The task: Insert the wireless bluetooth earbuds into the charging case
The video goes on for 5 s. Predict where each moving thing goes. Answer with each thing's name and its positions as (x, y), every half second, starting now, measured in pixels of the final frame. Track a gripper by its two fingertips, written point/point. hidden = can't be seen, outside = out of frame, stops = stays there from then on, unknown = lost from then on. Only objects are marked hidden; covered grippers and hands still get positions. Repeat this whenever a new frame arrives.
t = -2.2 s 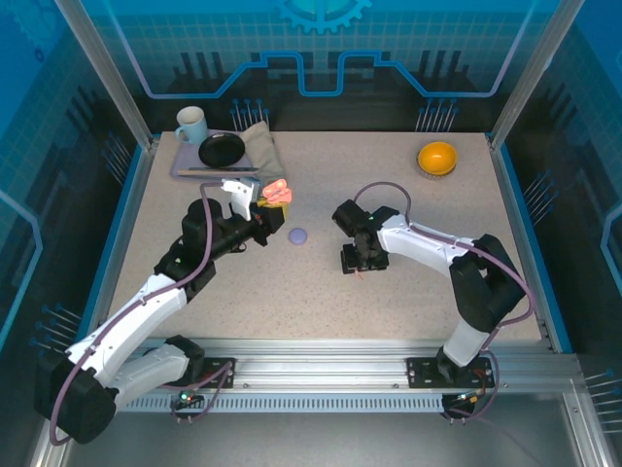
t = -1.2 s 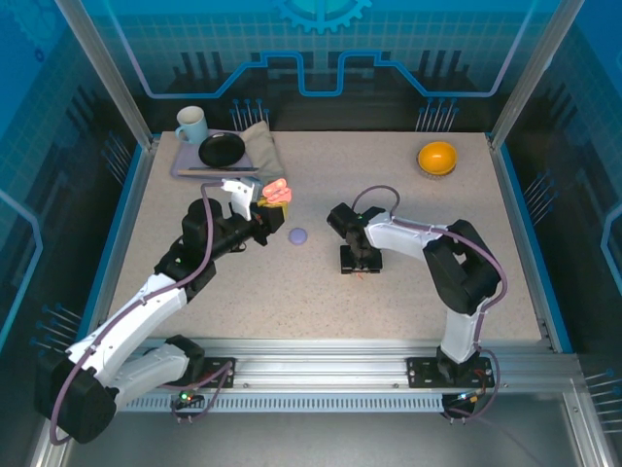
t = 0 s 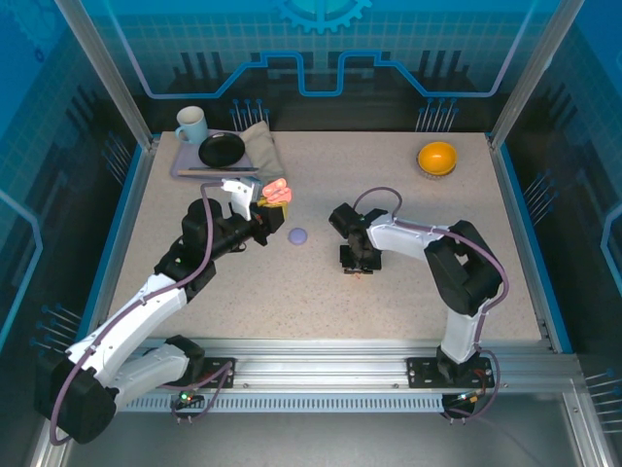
pink charging case: (277, 192) (277, 192) (278, 192) (289, 190) (306, 178) (307, 164) (308, 160) stops
robot's left gripper: (280, 201)/(285, 204) (280, 201)/(285, 204) (280, 200)/(285, 203) (292, 200)/(296, 205) (306, 185)/(312, 189) (307, 173)/(313, 177) (307, 169)/(313, 173) stops
robot's right gripper: (353, 271)/(360, 271) (357, 262)/(365, 262) (358, 215)/(367, 217) (349, 163)/(358, 165) (331, 160)/(338, 163) (320, 164)/(327, 166) (308, 160)/(315, 161) (304, 162)/(311, 163) stops

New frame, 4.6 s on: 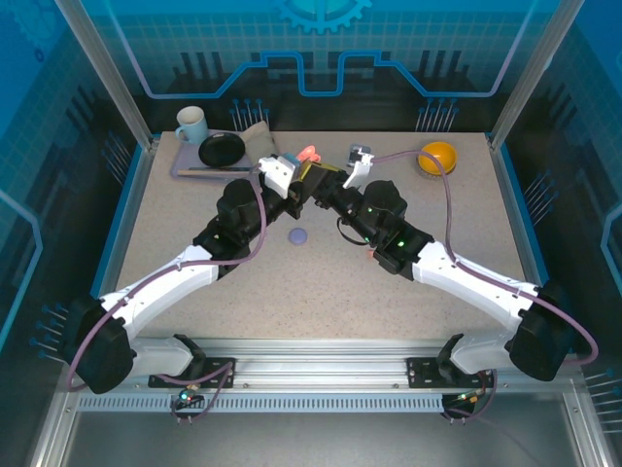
pink charging case: (308, 158) (305, 157) (304, 158) (302, 159) (302, 163) (304, 171) (308, 187) (314, 196) stops
robot's left gripper: (307, 167)/(313, 172) (305, 167)/(311, 171) (303, 169)/(309, 173) (303, 170)/(309, 173) (303, 174)/(309, 178) (304, 181)/(310, 185) (310, 195)/(315, 201) (316, 206)/(320, 212) stops
robot's right gripper: (307, 165)/(313, 166) (302, 164)/(308, 165) (300, 166)/(307, 167) (300, 165)/(307, 166) (299, 169)/(308, 170) (299, 169)/(312, 170) (326, 172)/(344, 173) (320, 203)/(333, 203) (308, 208)/(320, 209) (304, 209)/(317, 211) (311, 203)/(324, 205)

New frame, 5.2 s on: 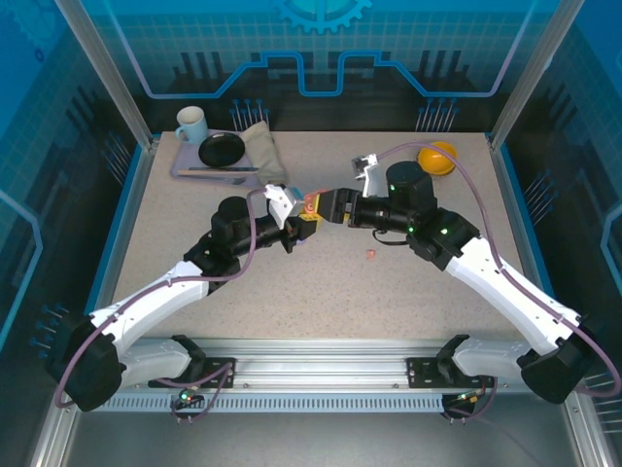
robot's right gripper: (314, 202)/(328, 205) (326, 208)/(350, 201) (319, 215)/(345, 205) (321, 207)/(346, 200) (319, 205)/(343, 199) (323, 206)/(346, 200) (320, 210)/(342, 204) (319, 214)/(341, 209) (321, 208)/(342, 204) (355, 202)/(377, 199) (375, 245)/(398, 251)

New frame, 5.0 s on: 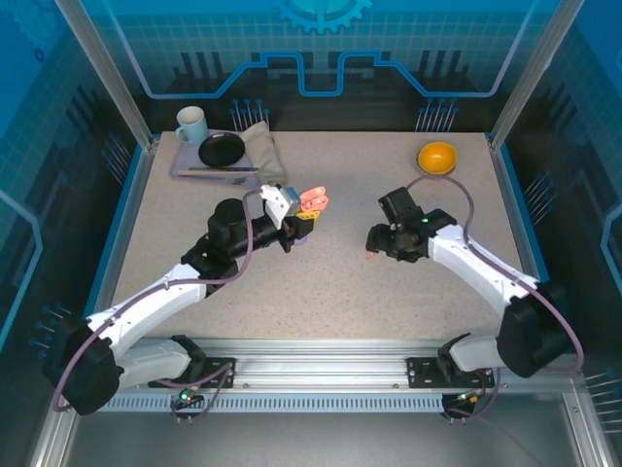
robot's left gripper: (314, 206)/(318, 212) (307, 204)/(311, 209) (304, 202)/(309, 207) (304, 202)/(308, 207) (303, 202)/(307, 207) (303, 202)/(307, 207) (302, 202)/(307, 207) (301, 202)/(305, 207) (305, 210)/(309, 216) (314, 201)/(318, 206) (314, 196)/(318, 201)
robot's right gripper: (375, 245)/(398, 251) (367, 244)/(388, 248) (364, 247)/(383, 250) (367, 252)/(384, 255) (367, 252)/(380, 254) (367, 252)/(377, 253) (368, 252)/(376, 253) (369, 238)/(378, 239) (370, 190)/(380, 191) (355, 160)/(365, 157) (354, 179)/(365, 178)

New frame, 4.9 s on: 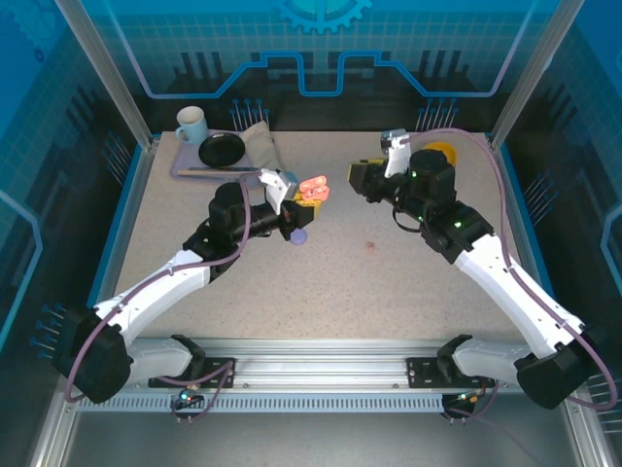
pink earbud: (370, 246) (383, 249) (391, 250) (391, 250) (383, 255) hidden hidden (374, 245) (370, 245) hidden hidden
robot's right gripper: (352, 166)/(362, 164) (386, 223)/(408, 230) (384, 236)/(405, 242) (372, 240)/(392, 246) (360, 237)/(379, 242) (369, 250)/(389, 255) (368, 257)/(387, 263) (357, 215)/(375, 220) (363, 234)/(382, 239) (359, 237)/(378, 241) (355, 247)/(374, 249)

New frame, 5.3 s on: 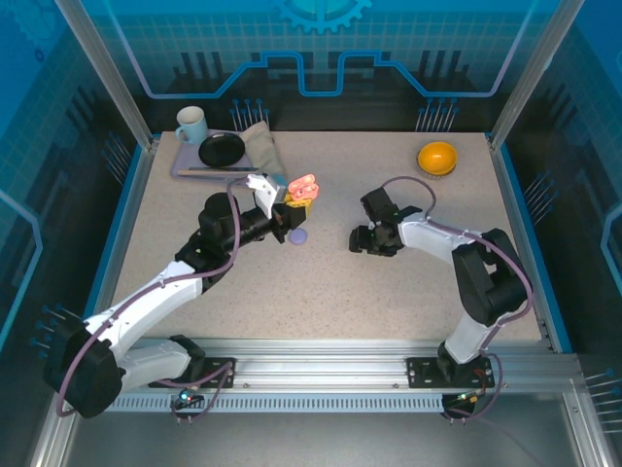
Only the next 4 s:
robot's right gripper: (356, 247)/(375, 249) (358, 238)/(378, 234) (361, 246)/(379, 242) (361, 246)/(376, 242) (362, 245)/(376, 242) (364, 247)/(376, 244) (365, 247)/(373, 245) (366, 247)/(373, 246) (370, 236)/(377, 235)

